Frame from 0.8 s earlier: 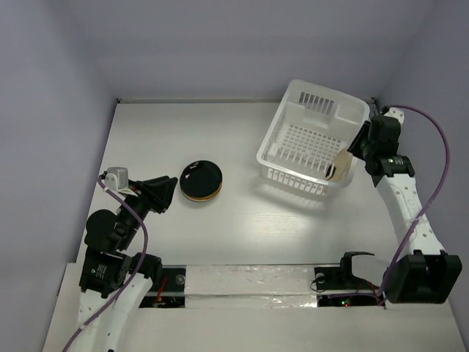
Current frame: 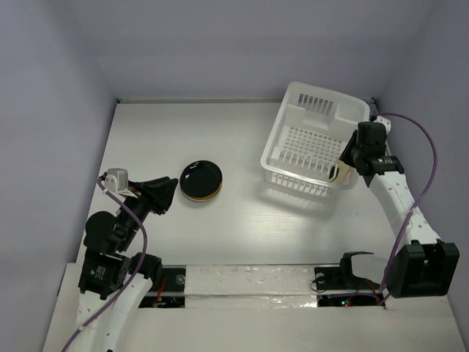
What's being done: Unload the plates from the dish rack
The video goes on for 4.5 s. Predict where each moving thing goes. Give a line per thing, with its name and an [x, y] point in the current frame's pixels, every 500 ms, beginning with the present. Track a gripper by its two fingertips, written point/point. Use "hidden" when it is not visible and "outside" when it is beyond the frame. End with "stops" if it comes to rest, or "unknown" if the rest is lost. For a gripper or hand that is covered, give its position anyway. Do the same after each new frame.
beige plate with dark patch: [341, 167] [341, 167] [343, 168] hidden [319, 134] [227, 154] [200, 176] stops
left gripper: [177, 179]/[169, 177] [178, 180]/[169, 178] [178, 180]/[169, 178] [178, 180]/[169, 178] [178, 180]/[169, 178] [173, 176]/[163, 175] [170, 174]/[158, 174] [170, 172]/[152, 173] [175, 171]/[144, 172] [169, 164]/[142, 164]
right gripper: [340, 158]/[347, 164] [339, 161]/[347, 166] [341, 164]/[347, 168] [325, 149]/[330, 153] [324, 141]/[328, 144] [238, 149]/[242, 154] [205, 171]/[216, 173] [211, 170]/[226, 176] [237, 157]/[247, 174] [350, 153]/[357, 152]

